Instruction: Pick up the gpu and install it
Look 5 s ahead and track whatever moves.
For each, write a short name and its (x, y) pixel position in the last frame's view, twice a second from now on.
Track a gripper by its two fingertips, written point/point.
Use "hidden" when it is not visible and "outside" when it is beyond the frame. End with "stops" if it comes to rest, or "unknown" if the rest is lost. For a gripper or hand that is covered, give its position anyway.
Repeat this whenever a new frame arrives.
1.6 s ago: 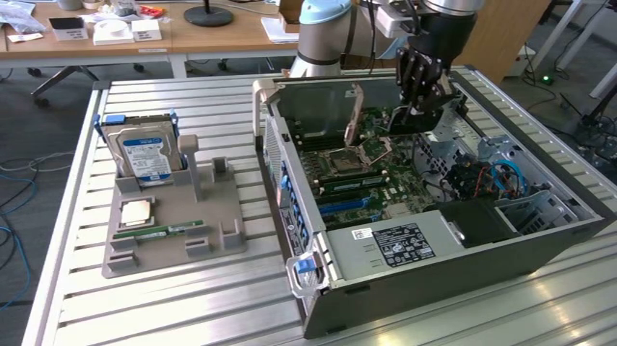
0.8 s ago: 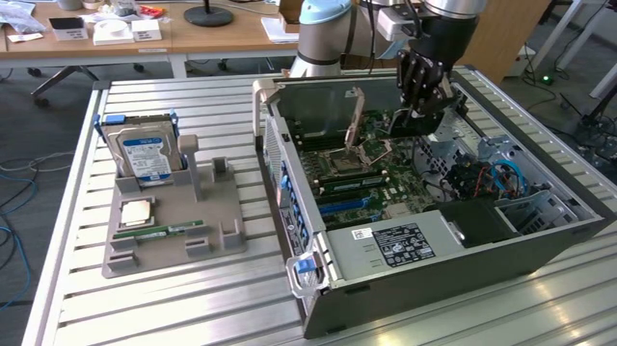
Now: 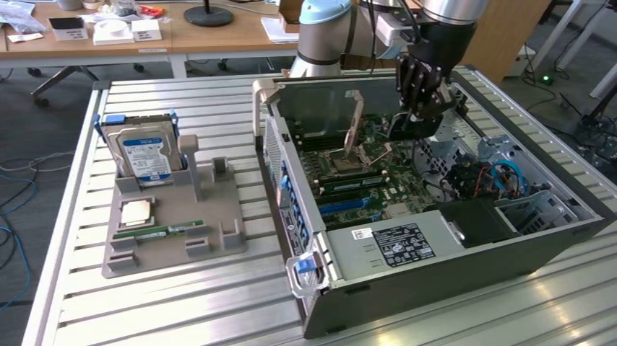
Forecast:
graphics card: (397, 127) (396, 129) (395, 132) (394, 134) (393, 135) (393, 137) stops
gripper: (403, 118)/(407, 125) (402, 121)/(406, 128) (401, 124)/(405, 131) (399, 127)/(404, 134) (398, 130)/(402, 136) stops

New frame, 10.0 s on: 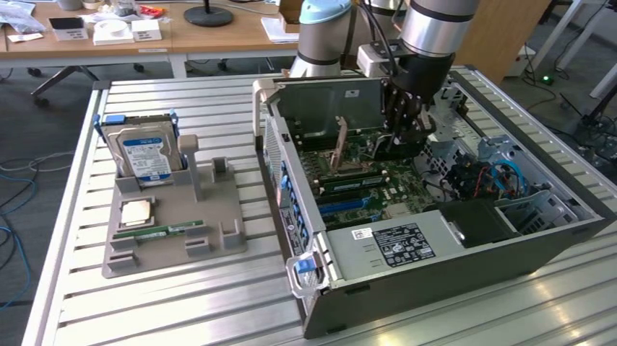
graphics card: (382, 146) (382, 147) (381, 148) (381, 149) (380, 151) (379, 153) (378, 155) (377, 157) (376, 159) (375, 162) (374, 165)
gripper: (387, 140)/(391, 147) (387, 140)/(391, 147) (387, 141)/(391, 148) (387, 142)/(390, 149) (386, 144)/(389, 151) (385, 146)/(388, 153) (385, 147)/(388, 154) (386, 150)/(389, 157) (384, 152)/(387, 159) (381, 154)/(385, 161) (379, 155)/(383, 162)

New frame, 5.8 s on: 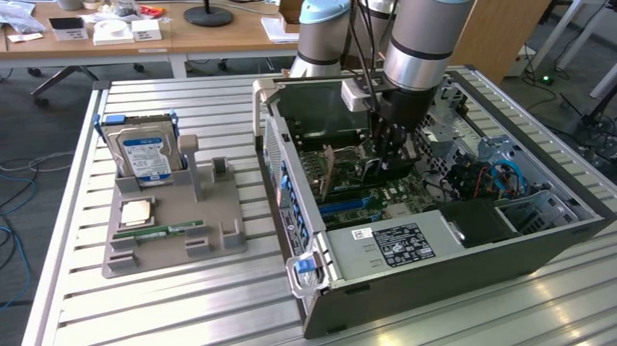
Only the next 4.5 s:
graphics card: (370, 170) (369, 171) (368, 171) (368, 172) (367, 173) (366, 175) (365, 177) stops

